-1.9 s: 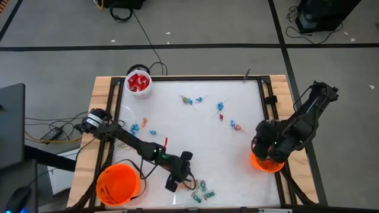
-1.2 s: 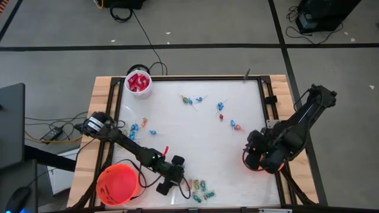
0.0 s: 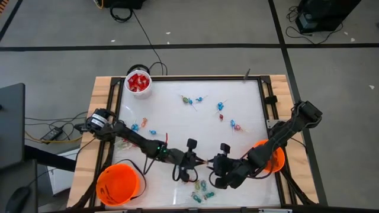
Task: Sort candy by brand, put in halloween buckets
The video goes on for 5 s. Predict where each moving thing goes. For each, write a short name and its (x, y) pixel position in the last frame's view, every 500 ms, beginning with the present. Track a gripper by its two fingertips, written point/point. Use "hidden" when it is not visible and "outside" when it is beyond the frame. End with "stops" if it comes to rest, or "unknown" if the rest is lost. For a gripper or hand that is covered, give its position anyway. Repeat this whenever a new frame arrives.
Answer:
orange wrapped candy: (206, 162) (206, 162) (215, 159) hidden hidden hidden hidden hidden hidden hidden hidden
orange wrapped candy: (187, 180) (187, 180) (187, 180) (187, 180) (187, 180) (187, 180) (197, 169) (206, 161) (208, 160) (215, 159) hidden
robot's left gripper: (206, 161)/(205, 162) (206, 161)/(206, 162) (202, 160)/(201, 165) (192, 178)/(189, 184) (187, 174)/(185, 180) (188, 176)/(185, 182) (193, 174)/(192, 174) (208, 160)/(208, 160) (209, 160)/(209, 161) (207, 161)/(206, 164) (200, 179)/(197, 185)
robot's right gripper: (207, 167)/(208, 161) (206, 163)/(207, 159) (218, 158)/(218, 157) (257, 159)/(257, 158) (270, 157)/(270, 156) (270, 153)/(273, 150) (253, 153)/(256, 149) (222, 160)/(224, 156) (208, 162)/(210, 158) (212, 161)/(212, 160) (241, 169)/(241, 169)

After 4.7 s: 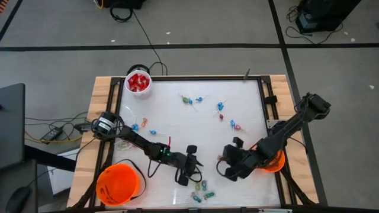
yellow-green wrapped candy: (197, 185) (197, 185) (197, 185) (198, 185) (198, 184) (206, 174) (214, 164) (217, 162) hidden hidden hidden
robot's left gripper: (203, 166)/(202, 173) (197, 179)/(193, 185) (197, 179)/(193, 185) (197, 179)/(193, 185) (200, 179)/(196, 185) (203, 174)/(203, 174) (214, 159)/(214, 159) (214, 161)/(214, 161) (212, 169)/(210, 173) (212, 166)/(209, 174) (210, 173)/(205, 182)
robot's right gripper: (221, 159)/(221, 159) (254, 170)/(254, 170) (273, 158)/(273, 157) (268, 155)/(273, 150) (266, 157)/(271, 152) (258, 156)/(262, 151) (228, 168)/(229, 160) (218, 165)/(218, 159) (230, 176)/(230, 176) (268, 163)/(268, 163) (271, 160)/(273, 156)

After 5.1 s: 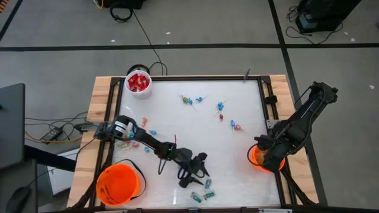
teal wrapped candy: (208, 183) (208, 183) (215, 179) (220, 174) (222, 169) (228, 170) hidden hidden hidden hidden hidden
robot's left gripper: (209, 176)/(204, 185) (209, 180)/(204, 186) (210, 181)/(210, 181) (220, 170)/(220, 170) (221, 168)/(221, 168) (219, 169)/(217, 171) (217, 177)/(213, 181) (218, 178)/(214, 183) (207, 178)/(204, 183) (196, 188)/(192, 193) (198, 198)/(194, 202)
robot's right gripper: (271, 161)/(273, 156) (270, 164)/(272, 158) (261, 160)/(264, 154) (232, 170)/(233, 162) (223, 171)/(223, 164) (224, 171)/(224, 170) (260, 168)/(260, 167) (266, 159)/(267, 155) (254, 159)/(256, 153) (250, 154)/(252, 148) (249, 153)/(251, 147)

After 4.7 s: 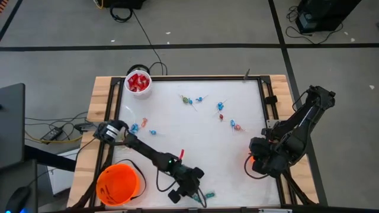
teal wrapped candy: (196, 198) (200, 201) (214, 172) (221, 166) (220, 166) (223, 163) (236, 162) (253, 157) hidden hidden hidden
green wrapped candy: (209, 195) (209, 195) (217, 185) (217, 185) (217, 185) (217, 185) (217, 185) (217, 184) (216, 183) hidden (219, 156)
robot's left gripper: (197, 193)/(193, 197) (199, 197)/(198, 197) (213, 169)/(213, 169) (218, 162)/(218, 163) (219, 159)/(219, 159) (219, 162)/(219, 163) (221, 169)/(219, 177) (226, 178)/(222, 188) (222, 179)/(218, 188) (220, 171)/(220, 172) (221, 161)/(221, 165)
robot's right gripper: (250, 154)/(252, 148) (248, 155)/(250, 149) (238, 162)/(239, 156) (227, 166)/(227, 160) (225, 171)/(225, 165) (224, 166)/(224, 165) (237, 155)/(237, 155) (263, 157)/(263, 157) (275, 154)/(277, 151) (253, 155)/(254, 151) (227, 167)/(227, 163)

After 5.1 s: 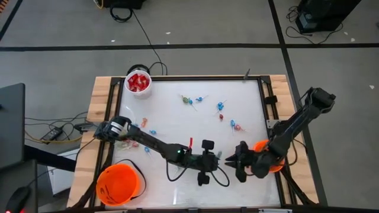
orange wrapped candy: (144, 122) (144, 122) (144, 122) (144, 122) hidden hidden (144, 122) hidden hidden hidden (178, 124)
robot's left gripper: (220, 158)/(219, 163) (208, 150)/(208, 154) (184, 134)/(186, 138) (168, 128)/(170, 131) (164, 130)/(165, 133) (164, 130)/(165, 133) (164, 132)/(165, 136) (151, 127)/(153, 130) (144, 123)/(147, 126) (147, 123)/(147, 123) (172, 125)/(172, 125)
robot's right gripper: (225, 164)/(226, 160) (219, 156)/(220, 150) (218, 158)/(219, 154) (226, 151)/(226, 150) (259, 153)/(259, 152) (266, 156)/(267, 154) (260, 154)/(262, 149) (239, 137)/(241, 132) (230, 130)/(233, 125) (218, 131)/(221, 126) (207, 135)/(208, 130)

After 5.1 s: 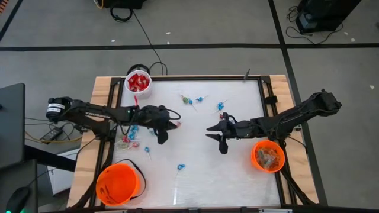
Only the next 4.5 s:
orange wrapped candy: (178, 124) (191, 133) (199, 135) (203, 137) (207, 135) (227, 135) hidden hidden hidden hidden
robot's left gripper: (177, 127)/(177, 127) (190, 135)/(190, 135) (202, 140)/(202, 141) (202, 140)/(202, 140) (193, 135)/(193, 141) (188, 132)/(188, 139) (176, 127)/(177, 133) (172, 130)/(173, 137) (166, 126)/(168, 133) (158, 125)/(161, 131)
robot's right gripper: (206, 135)/(207, 130) (205, 138)/(205, 129) (201, 141)/(201, 132) (202, 137)/(202, 136) (204, 134)/(204, 133) (226, 134)/(226, 133) (255, 150)/(255, 150) (263, 156)/(264, 154) (258, 158)/(261, 152) (258, 159)/(259, 153)

